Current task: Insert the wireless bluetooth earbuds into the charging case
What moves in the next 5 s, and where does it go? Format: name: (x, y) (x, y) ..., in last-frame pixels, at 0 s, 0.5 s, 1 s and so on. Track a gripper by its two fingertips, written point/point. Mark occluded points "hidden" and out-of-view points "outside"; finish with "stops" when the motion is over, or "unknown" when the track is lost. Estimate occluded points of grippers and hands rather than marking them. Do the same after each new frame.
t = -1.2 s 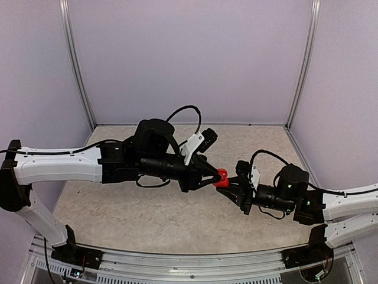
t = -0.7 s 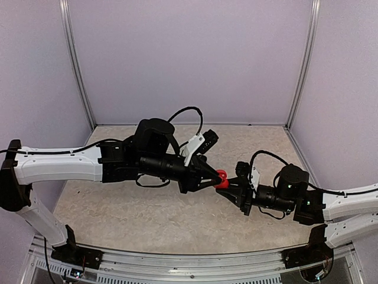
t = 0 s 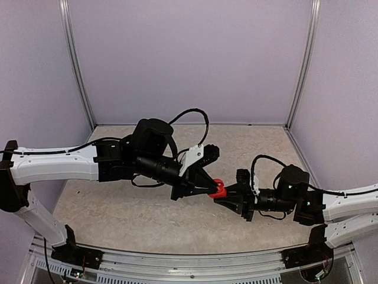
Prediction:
red earbud: (219, 188) (218, 192) (215, 189) (215, 191) (214, 194) (214, 195) hidden hidden hidden hidden hidden
robot's left gripper: (216, 187)/(216, 190) (216, 193)/(216, 196) (207, 179)/(208, 190) (201, 164)/(205, 201) (214, 183)/(212, 221) (213, 171)/(214, 210) (218, 186)/(216, 221) (219, 183)/(220, 218) (218, 185)/(219, 215) (216, 190)/(217, 213) (218, 188)/(218, 221)

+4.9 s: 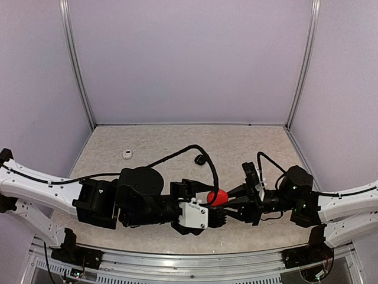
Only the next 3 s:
red charging case: (217, 198) (226, 178) (222, 177) (219, 177) stops
robot's left gripper: (217, 190)/(217, 218) (187, 157)/(201, 191) (157, 134)/(181, 149) (148, 135)/(172, 143) (139, 137)/(162, 138) (131, 143)/(150, 137) (124, 165)/(142, 159)
robot's right gripper: (216, 206)/(215, 201) (223, 185)/(225, 182) (223, 184)/(225, 183) (217, 182)/(221, 181) (217, 180)/(228, 179) (236, 154)/(251, 151) (254, 171)/(270, 168)

